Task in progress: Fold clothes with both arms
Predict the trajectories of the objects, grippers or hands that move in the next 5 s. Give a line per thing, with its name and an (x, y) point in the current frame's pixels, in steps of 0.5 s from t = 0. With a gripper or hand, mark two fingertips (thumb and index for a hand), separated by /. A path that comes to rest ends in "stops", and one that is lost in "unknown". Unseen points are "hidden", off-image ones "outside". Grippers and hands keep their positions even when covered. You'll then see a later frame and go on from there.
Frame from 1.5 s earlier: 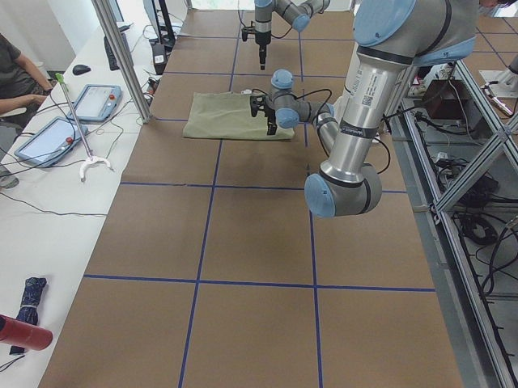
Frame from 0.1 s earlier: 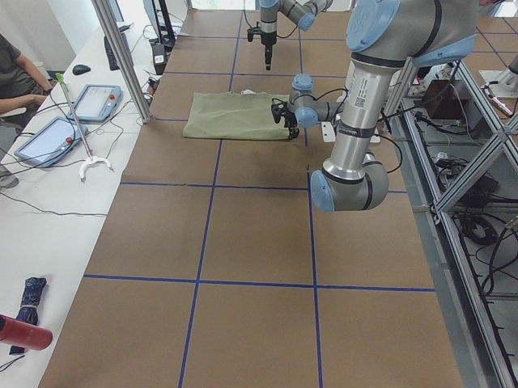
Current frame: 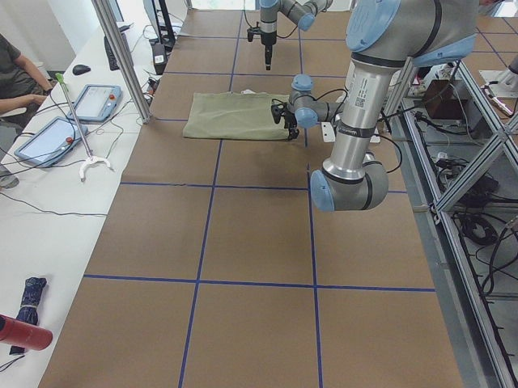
robot's left gripper: (289, 140)/(286, 129) (289, 141)/(286, 131) (289, 140)/(287, 132) (291, 136)/(290, 136) (292, 134)/(292, 134) (294, 129)/(294, 128) (296, 125)/(296, 125) stops
robot's right gripper: (269, 71)/(269, 63) (269, 71)/(269, 63) (269, 71)/(269, 63) (269, 71)/(269, 63) (271, 74)/(273, 66) (281, 87)/(286, 78) (289, 96)/(296, 87) (286, 101)/(295, 93) stops

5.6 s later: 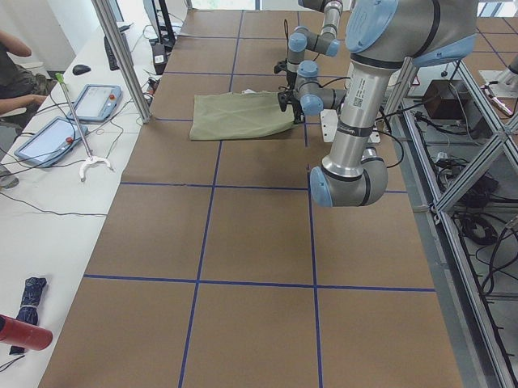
olive green shirt: (242, 116) (246, 116) (249, 116) (255, 117) (262, 117) (261, 118) (255, 119) (252, 120) stops
robot's left gripper: (296, 124)/(296, 124) (296, 123)/(296, 122) (301, 119)/(301, 119) (318, 115)/(318, 115) (317, 113)/(317, 112) (289, 110)/(289, 110) (263, 115)/(263, 114) (250, 118)/(250, 118) (246, 118)/(246, 118) (224, 124)/(224, 123) (197, 135)/(197, 122)
robot's right gripper: (292, 103)/(292, 102) (290, 102)/(291, 101) (296, 99)/(297, 99) (317, 93)/(318, 93) (311, 90)/(311, 90) (289, 85)/(289, 84) (267, 86)/(268, 86) (255, 88)/(255, 87) (247, 92)/(247, 91) (237, 95)/(242, 93) (225, 93)/(236, 88)

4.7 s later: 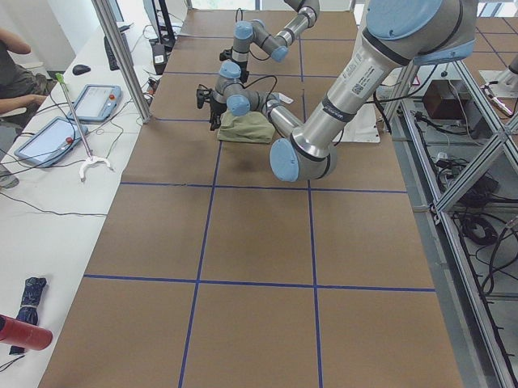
human hand on the left: outside outside outside (15, 48)/(22, 48) outside outside outside outside outside outside (103, 39)/(108, 34)
robot's left gripper: (211, 131)/(211, 124) (192, 138)/(193, 123) (172, 157)/(180, 141) (165, 204)/(179, 187) (176, 268)/(196, 247) (197, 282)/(215, 259) (199, 279)/(215, 254) (205, 286)/(219, 260) (206, 288)/(220, 262) (208, 289)/(220, 262) (211, 289)/(219, 261)
robot's right gripper: (232, 96)/(240, 92) (221, 88)/(233, 82) (213, 58)/(222, 52) (228, 28)/(230, 21) (249, 13)/(247, 7) (259, 10)/(257, 4) (261, 9)/(261, 3) stops

